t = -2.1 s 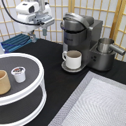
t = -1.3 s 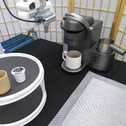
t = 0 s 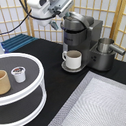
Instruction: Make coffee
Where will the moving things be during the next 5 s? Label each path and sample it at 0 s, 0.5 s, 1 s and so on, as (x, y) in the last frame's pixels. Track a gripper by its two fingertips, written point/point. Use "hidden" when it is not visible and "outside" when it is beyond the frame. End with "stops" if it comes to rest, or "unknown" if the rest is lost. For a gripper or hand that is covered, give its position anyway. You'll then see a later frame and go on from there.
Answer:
grey coffee machine lid with silver handle: (76, 22) (77, 19) (77, 16) (78, 14) (78, 13) stops

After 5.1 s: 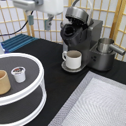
white coffee pod: (19, 75) (19, 75) (19, 75) (19, 75) (19, 75) (19, 75) (18, 74) (19, 73) (20, 69) (33, 47) (48, 33)
gripper: outside outside outside outside/(7, 0) (12, 4)/(10, 7) (13, 7)/(11, 10) (14, 8)/(12, 12) (13, 11)/(13, 11) (11, 7)/(11, 7) outside outside

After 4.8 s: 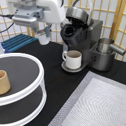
white coffee pod: (43, 37) (57, 26) (62, 17) (65, 16) (67, 19) (67, 24) (68, 25) (68, 28) (68, 30) (69, 31) (70, 30)
gripper: outside outside outside outside outside outside outside outside outside (77, 0)/(77, 0) (78, 1)/(79, 1)

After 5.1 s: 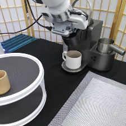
grey coffee machine lid with silver handle: (78, 13) (78, 13) (78, 13) (78, 13) (78, 13) (78, 13) (78, 13) (78, 13) (77, 15) (77, 18) (76, 20)
gripper: (79, 1)/(79, 1) outside/(80, 3) outside/(72, 1) outside outside outside outside outside outside outside outside

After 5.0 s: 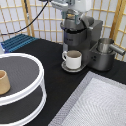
grey coffee machine lid with silver handle: (76, 20) (76, 20) (76, 20) (76, 20) (76, 22) (76, 24) stops
gripper: outside outside outside outside outside (74, 4)/(74, 9) (69, 11)/(69, 16) outside/(70, 0) outside outside outside

